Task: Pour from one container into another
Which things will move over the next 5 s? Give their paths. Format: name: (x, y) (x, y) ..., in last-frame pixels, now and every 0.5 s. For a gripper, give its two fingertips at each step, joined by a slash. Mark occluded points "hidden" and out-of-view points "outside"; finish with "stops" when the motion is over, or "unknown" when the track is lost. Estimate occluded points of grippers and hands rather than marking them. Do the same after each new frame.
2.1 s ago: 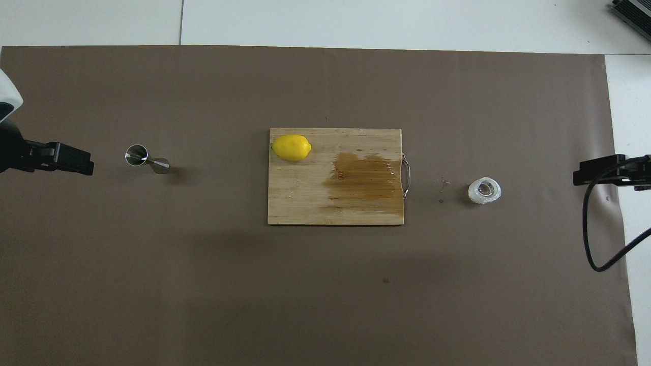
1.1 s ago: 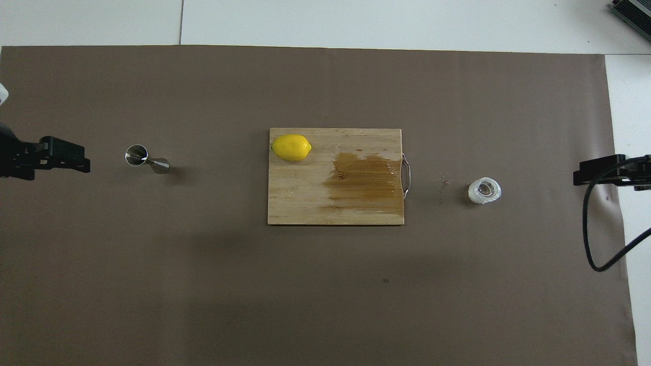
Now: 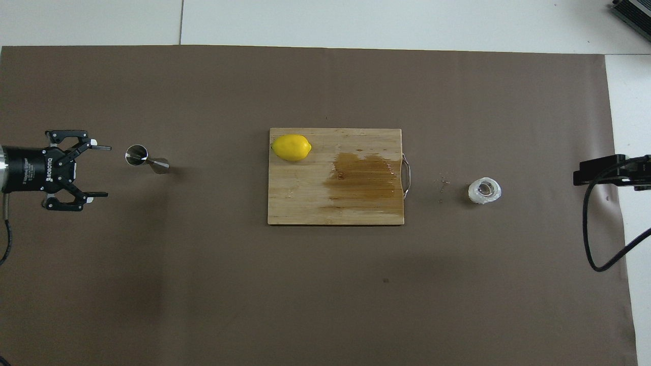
robot's left gripper: (105, 148)/(102, 191) (102, 151)/(115, 189) (110, 156)/(131, 188) (113, 151)/(136, 181) (124, 148)/(147, 177) (125, 147)/(148, 176) (121, 141)/(145, 170) (124, 142)/(146, 168) (126, 141)/(147, 166) (127, 140)/(147, 164) (135, 143)/(148, 158)

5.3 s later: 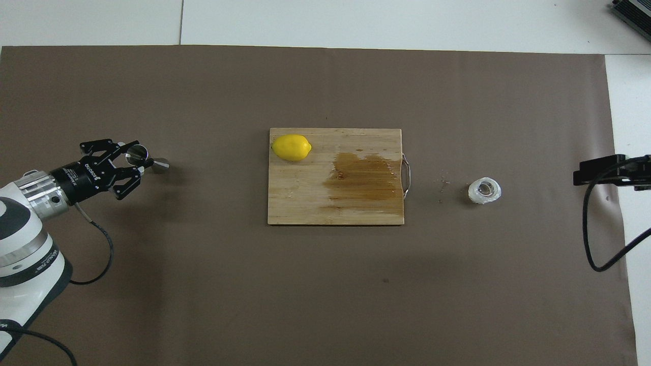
steel jigger: (145, 159) (151, 149) (185, 135) (264, 138) (325, 151) (361, 150) (367, 154) (372, 157) stops
robot's left gripper: (135, 143)/(148, 158) (138, 131)/(151, 148) (175, 114)/(188, 130) (259, 116)/(274, 133) (319, 137)/(336, 153) (358, 132)/(374, 146) (368, 139)/(384, 152) (369, 140)/(385, 153) (367, 138)/(386, 154) (360, 135)/(388, 159) (364, 128)/(395, 154)

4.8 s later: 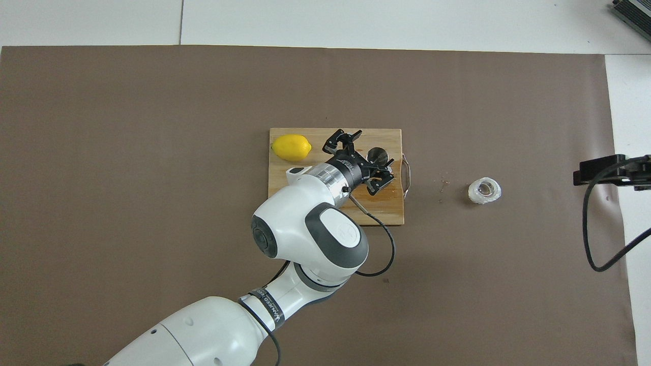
robot's left gripper: (360, 131)/(390, 157) (366, 109)/(398, 140) (316, 84)/(341, 121) (272, 96)/(282, 139) (220, 109)/(216, 151) (197, 115)/(177, 151) (154, 121)/(119, 145) (125, 139)/(81, 145) (89, 150)/(34, 152) (79, 162)/(22, 163) (79, 169)/(21, 170)
robot's right gripper: (635, 183)/(578, 178) (635, 183)/(578, 178) (640, 183)/(582, 178) outside/(594, 198) (633, 191)/(581, 206) (597, 165)/(567, 204) (547, 164)/(540, 204) (505, 165)/(506, 202) (482, 174)/(483, 208) (475, 179)/(477, 211) (472, 182)/(473, 200)

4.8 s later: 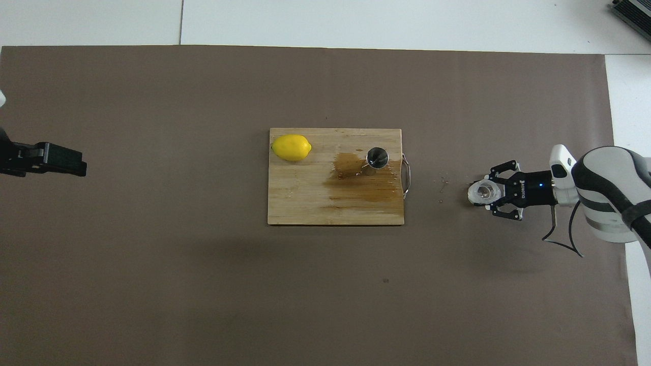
small clear glass: (483, 193) (467, 175) (436, 164) (414, 164) (405, 161) (402, 162) (401, 162) (397, 160) (396, 160) (395, 160) (397, 154)
robot's right gripper: (474, 183)/(475, 202) (462, 168)/(461, 187) (429, 158)/(425, 177) (412, 162)/(406, 180) (410, 158)/(401, 177) (412, 159)/(401, 178) (409, 161)/(399, 180) (407, 156)/(397, 175) (407, 157)/(396, 175) (405, 157)/(395, 176) (401, 152)/(394, 172)

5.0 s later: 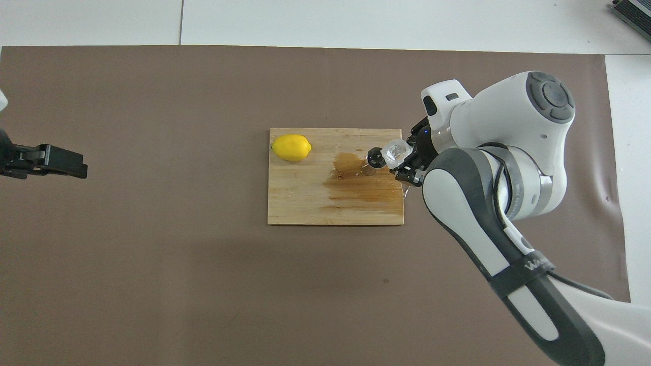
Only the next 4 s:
small clear glass: (397, 154) (411, 145) (452, 157) (478, 186) (479, 193) stops
robot's right gripper: (401, 151)/(394, 171) (408, 139)/(406, 161) (443, 148)/(443, 169) (467, 177)/(470, 196) (468, 183)/(471, 204) (477, 169)/(480, 206) (485, 182)/(474, 215) (518, 191)/(486, 211) (569, 189)/(520, 191)

